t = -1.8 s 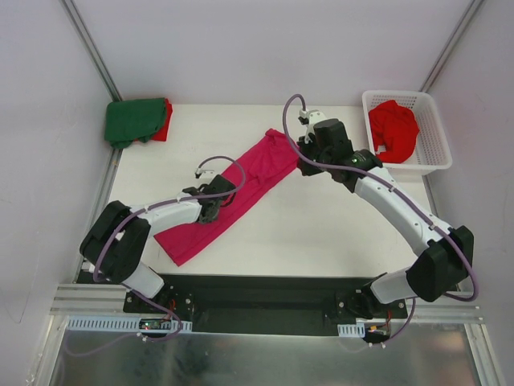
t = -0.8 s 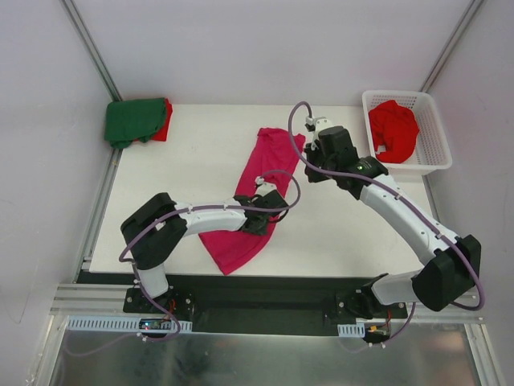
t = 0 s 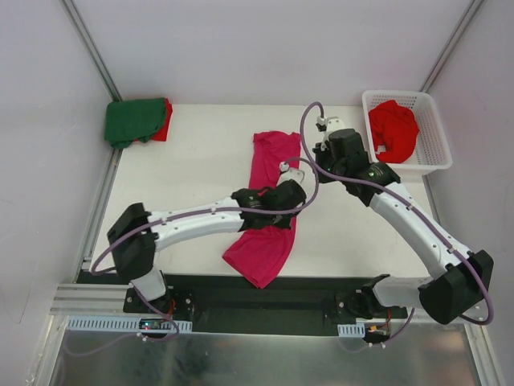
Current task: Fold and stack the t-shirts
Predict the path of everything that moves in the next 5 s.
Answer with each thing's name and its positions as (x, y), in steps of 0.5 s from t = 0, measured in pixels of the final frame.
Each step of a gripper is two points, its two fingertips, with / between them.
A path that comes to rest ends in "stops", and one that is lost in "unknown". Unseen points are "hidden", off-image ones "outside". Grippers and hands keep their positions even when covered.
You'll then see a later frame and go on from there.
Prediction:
pink t-shirt: (269, 211) (269, 211) (269, 211) (269, 211) (268, 209) (261, 202) (258, 199) stops
robot's left gripper: (286, 219)/(287, 219) (275, 187)/(275, 187) (287, 173)/(288, 174) (284, 161)/(284, 161) (267, 159)/(268, 159) (254, 147)/(255, 147) (251, 144)/(252, 144) (261, 148)/(262, 149) (256, 151)/(258, 151) (251, 146)/(259, 147) (243, 153)/(255, 153)
robot's right gripper: (315, 169)/(315, 169) (332, 177)/(332, 177) (347, 189)/(348, 189) (354, 196)/(354, 196) (356, 196)/(356, 196) (359, 201)/(360, 201) (359, 202)/(360, 201) (358, 203)/(359, 203) (358, 203)/(358, 203) (351, 210)/(352, 210) (323, 231)/(331, 230)

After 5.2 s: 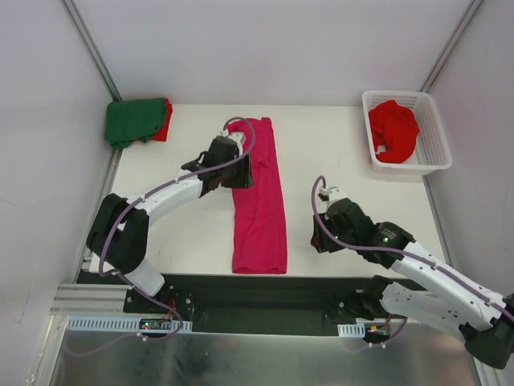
robot's left gripper: (242, 181)/(254, 181) (235, 198)/(248, 198) (224, 198)/(237, 197) (218, 198)/(231, 197) (217, 200)/(230, 198) (217, 199)/(230, 197) (219, 195)/(232, 194) (253, 153)/(256, 153) stops
robot's right gripper: (312, 242)/(321, 239) (284, 263)/(294, 257) (275, 265)/(285, 259) (265, 269)/(274, 262) (263, 267)/(272, 262) (268, 265)/(275, 260) (270, 264)/(270, 264) (271, 264)/(271, 264) (273, 264)/(273, 264) stops

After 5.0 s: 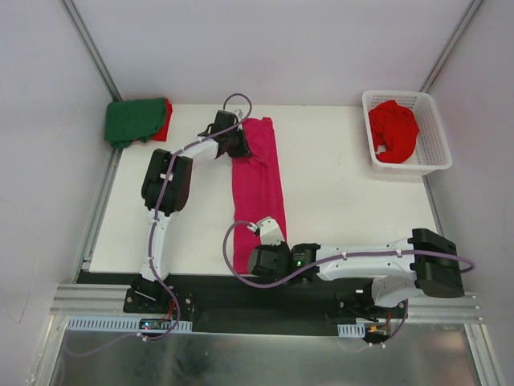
robot's left gripper: (253, 154)/(253, 154) (252, 154)/(252, 154) (251, 154)/(251, 154) (249, 154)/(249, 154) (238, 129)/(242, 128) (217, 210)/(232, 207) (221, 238)/(239, 236) (223, 255)/(241, 252) (230, 257)/(242, 255) (237, 269)/(248, 267) (239, 270)/(246, 269)
robot's right gripper: (275, 261)/(275, 261) (281, 265)/(281, 265) (280, 269)/(290, 264) (284, 259)/(301, 251) (289, 244)/(310, 237) (285, 245)/(305, 240) (287, 261)/(306, 260) (281, 261)/(298, 262) (279, 269)/(293, 270) stops

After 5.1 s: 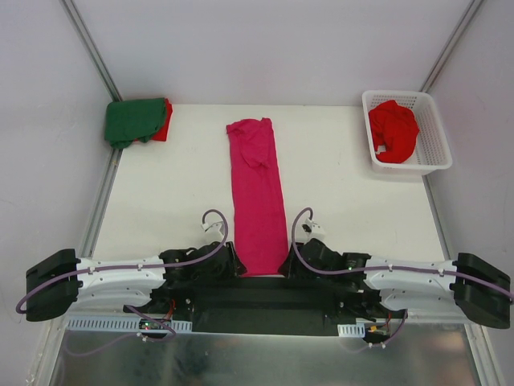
pink t-shirt: (257, 199) (257, 199) (257, 199) (257, 199) (257, 199) (257, 199) (256, 192) (254, 181) (254, 173) stops
robot's left gripper: (239, 270)/(246, 269) (239, 269)/(245, 268) (239, 269)/(245, 268) (239, 269)/(244, 268) (241, 269)/(241, 269) (240, 265)/(240, 265) (232, 251)/(232, 251) (227, 229)/(228, 229) (225, 203)/(226, 203) (228, 191)/(229, 191) (231, 186)/(231, 186)
robot's right gripper: (279, 270)/(289, 271) (275, 269)/(287, 270) (281, 269)/(292, 270) (281, 268)/(290, 268) (284, 269)/(284, 269) (283, 267)/(283, 267) (280, 253)/(280, 253) (280, 228)/(280, 228) (278, 207)/(278, 207) (277, 194)/(277, 194) (276, 186)/(276, 186)

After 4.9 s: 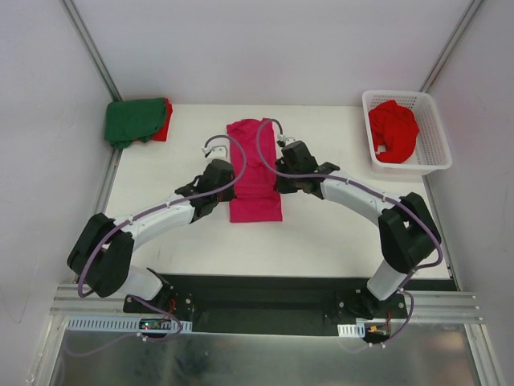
robot's left gripper: (230, 187)/(231, 187) (233, 184)/(234, 184) (233, 184)/(233, 184) (233, 179)/(236, 179) (219, 164)/(241, 163) (234, 190)/(234, 190) (259, 196)/(260, 196) (262, 193)/(263, 193) (262, 195)/(262, 195) (265, 179)/(266, 179) (251, 151)/(252, 151)
robot's right gripper: (276, 188)/(276, 188) (276, 183)/(276, 183) (276, 180)/(276, 180) (273, 178)/(280, 178) (275, 171)/(292, 169) (299, 188)/(300, 188) (310, 202)/(325, 201) (314, 206)/(331, 205) (315, 207)/(332, 206) (316, 210)/(333, 209) (317, 210)/(334, 209)

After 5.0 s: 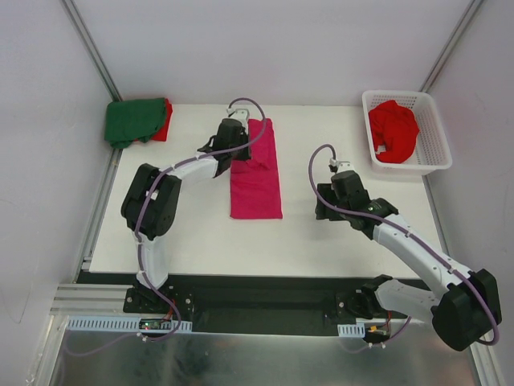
robot's left gripper: (251, 150)/(252, 151) (256, 173)/(256, 173) (270, 190)/(270, 190) (261, 178)/(261, 178) (261, 169)/(261, 168) (250, 170)/(250, 170) (229, 205)/(234, 203) (220, 212)/(233, 208) (224, 211)/(235, 208) (229, 212)/(237, 209) (232, 212)/(238, 211)
robot's right gripper: (317, 210)/(334, 209) (316, 212)/(332, 212) (315, 212)/(332, 212) (315, 213)/(332, 212) (315, 213)/(332, 213) (311, 215)/(328, 214) (301, 216)/(318, 216) (283, 219)/(302, 220) (275, 213)/(292, 215) (276, 215)/(285, 216) (273, 213)/(281, 214)

